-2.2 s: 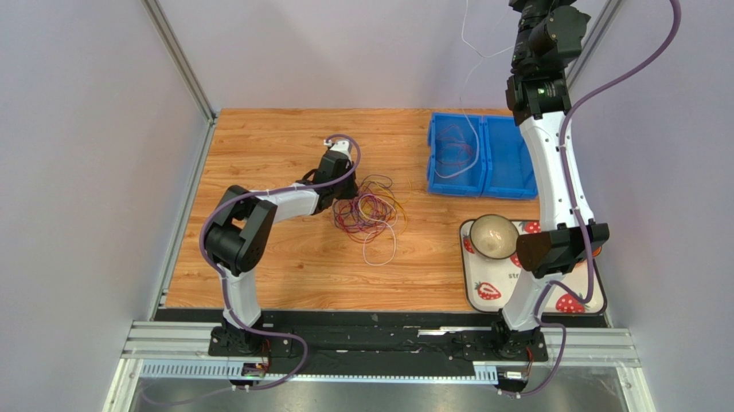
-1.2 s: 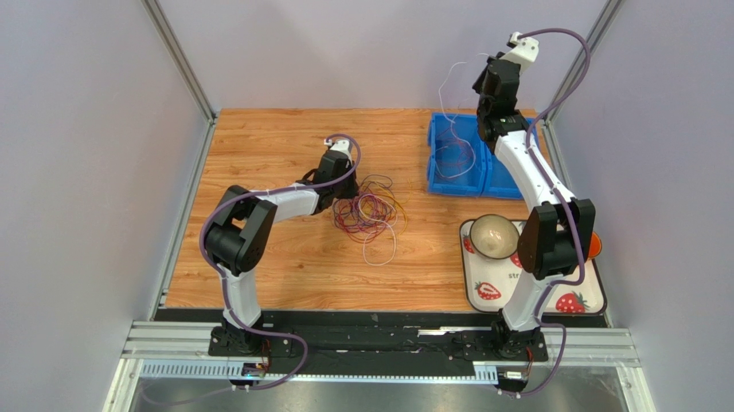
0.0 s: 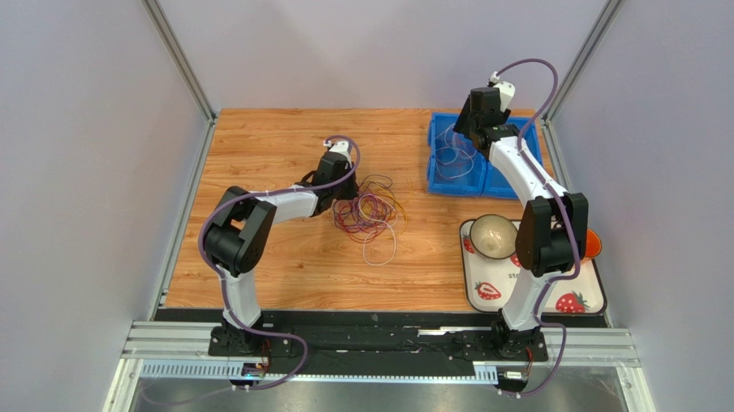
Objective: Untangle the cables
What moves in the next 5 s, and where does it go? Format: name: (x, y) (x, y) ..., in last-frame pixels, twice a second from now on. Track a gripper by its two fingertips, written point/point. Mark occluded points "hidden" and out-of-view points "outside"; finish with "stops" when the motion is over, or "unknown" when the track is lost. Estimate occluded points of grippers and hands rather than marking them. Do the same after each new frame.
thin pink cable: (365, 209) (365, 209) (364, 205) (362, 196) (361, 192) (364, 189) (382, 162) (419, 98) (438, 70) (436, 73) (435, 111)
robot's left gripper: (357, 188)/(357, 188) (357, 188)/(357, 188) (361, 167)/(361, 167) (371, 154)/(371, 154) (374, 163)/(374, 163) (374, 167)/(374, 167) (363, 185)/(374, 190) (374, 207)/(383, 210) (390, 211)/(398, 216) (382, 206)/(394, 214) (372, 211)/(386, 220)
robot's right gripper: (465, 126)/(485, 134) (462, 142)/(485, 152) (404, 195)/(425, 197) (383, 188)/(402, 187) (374, 170)/(388, 166) (371, 168)/(371, 168) (394, 106)/(394, 106) (454, 25)/(454, 25) (458, 34)/(458, 34) (464, 35)/(464, 35) (455, 55)/(455, 55)

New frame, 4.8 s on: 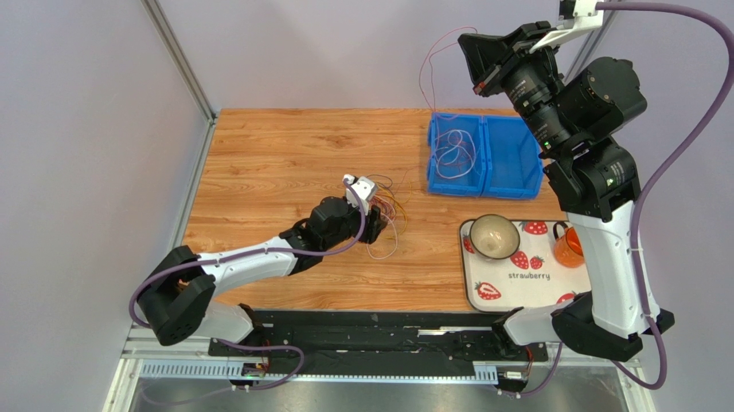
thin pink cable: (439, 79) (429, 151) (423, 169) (423, 174) (451, 130) (462, 136) (459, 146) (457, 155) stops
robot's left gripper: (373, 213)/(386, 222) (369, 209)/(381, 216) (376, 216)/(376, 216) (409, 157)/(409, 157) (454, 105)/(454, 105) (475, 122)/(475, 122) (468, 113)/(468, 113) (451, 118)/(467, 125) (407, 141)/(424, 146) (338, 175)/(354, 176) (350, 197)/(357, 197)
robot's right gripper: (464, 36)/(464, 36) (441, 123)/(441, 123) (415, 184)/(415, 184) (427, 158)/(427, 158) (462, 99)/(462, 99) (484, 107)/(484, 107) (471, 117)/(471, 117) (464, 106)/(486, 114) (454, 121)/(474, 128) (397, 175)/(418, 176) (384, 192)/(403, 191)

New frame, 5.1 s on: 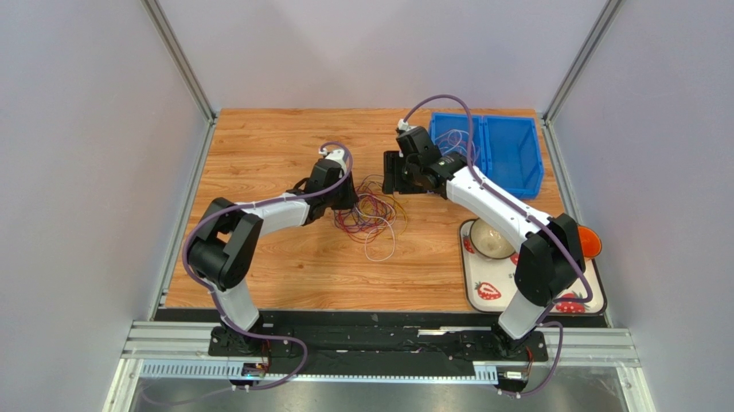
thin white cable: (375, 225) (374, 227) (373, 189) (380, 157) (392, 147) (396, 147) (393, 146) (393, 146) (405, 131) (428, 92) (438, 79)
robot's left gripper: (352, 199)/(358, 199) (361, 198)/(361, 198) (358, 163)/(358, 163) (359, 125)/(359, 125) (372, 106)/(372, 106) (380, 114)/(380, 114) (375, 113)/(375, 113) (375, 113)/(375, 113) (357, 108)/(363, 109) (359, 185)/(373, 187) (360, 202)/(372, 204)
robot's right gripper: (384, 190)/(403, 189) (387, 189)/(406, 188) (392, 179)/(412, 178) (403, 170)/(424, 168) (397, 186)/(415, 182) (373, 200)/(381, 198) (374, 197)/(391, 193) (376, 193)/(388, 191) (390, 176)/(390, 176) (445, 88)/(445, 88) (438, 81)/(438, 81)

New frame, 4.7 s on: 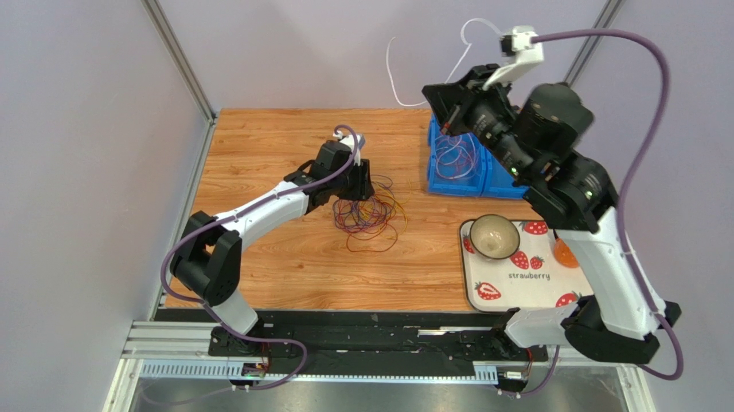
thin white cable: (439, 71) (438, 87) (448, 120) (452, 138) (454, 150) stops
robot's left gripper: (361, 191)/(374, 193) (360, 204)/(371, 206) (362, 198)/(373, 200) (362, 197)/(372, 200) (362, 197)/(372, 200) (362, 197)/(372, 200) (361, 202)/(370, 204) (350, 205)/(362, 207) (335, 204)/(348, 203) (327, 204)/(340, 203) (323, 205)/(336, 202)
robot's right gripper: (429, 87)/(429, 87) (453, 78)/(453, 78) (454, 99)/(454, 99) (455, 118)/(455, 118) (461, 147)/(461, 147) (455, 153)/(468, 158) (436, 157)/(452, 161) (410, 190)/(427, 191) (368, 217)/(386, 212) (360, 218)/(378, 210) (371, 213)/(371, 213)

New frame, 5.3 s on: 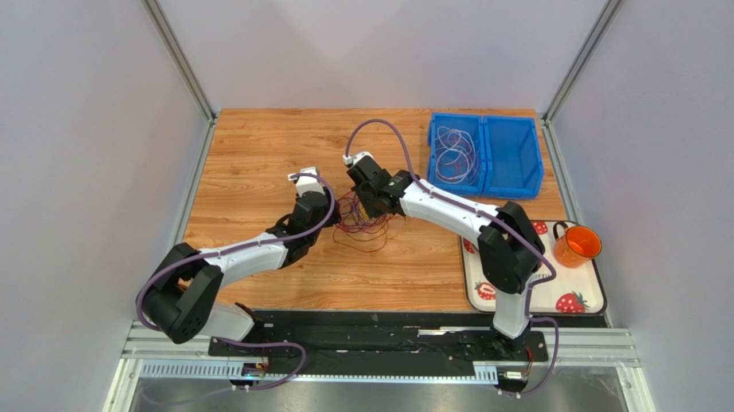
thin red cable: (364, 221) (378, 197) (396, 162) (439, 130) (495, 120) (476, 175) (425, 239) (418, 251) (418, 256) stops
robot's left gripper: (325, 206)/(337, 204) (355, 210)/(366, 212) (372, 210)/(378, 211) (367, 211)/(373, 212) (363, 211)/(366, 212) (347, 204)/(360, 204) stops
robot's right gripper: (375, 209)/(375, 209) (393, 154)/(393, 154) (405, 121)/(405, 121) (473, 71)/(473, 71) (582, 32)/(582, 32) (498, 117)/(498, 117) (428, 210)/(428, 210) (395, 227)/(395, 227) (382, 235)/(386, 235) (380, 242)/(395, 241) (381, 252)/(399, 249)

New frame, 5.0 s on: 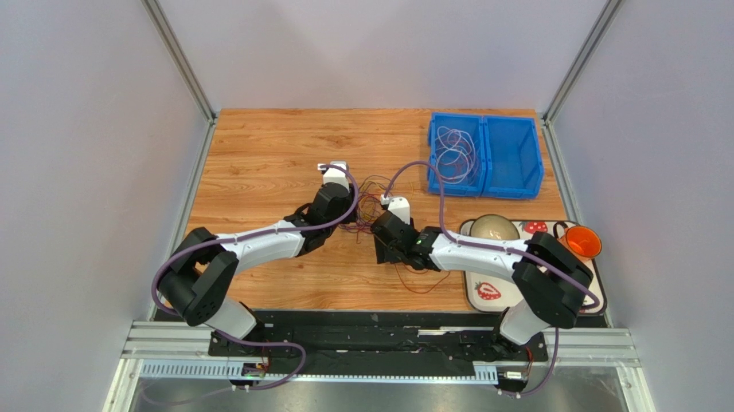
thin red cable: (419, 257) (419, 257) (421, 250) (415, 198) (463, 128) (468, 131) (535, 126) (502, 124) (513, 133) (513, 140) (512, 148)
tangle of multicoloured cables: (369, 206) (369, 206) (369, 206) (369, 206) (369, 206) (369, 206) (323, 185) stops
robot's left gripper: (345, 204)/(356, 204) (346, 204)/(356, 204) (346, 204)/(357, 204) (371, 210)/(381, 211) (371, 211)/(379, 212) (372, 212)/(372, 212) (323, 185)/(323, 185) (326, 190)/(326, 190) stops
robot's right gripper: (381, 253)/(399, 249) (387, 247)/(394, 245) (396, 236)/(396, 236) (402, 185)/(402, 185) (461, 104)/(461, 104) (489, 60)/(489, 60) (572, 14)/(572, 14) (545, 44)/(545, 44) (527, 50)/(527, 50) (528, 69)/(528, 69) (521, 88)/(521, 88)

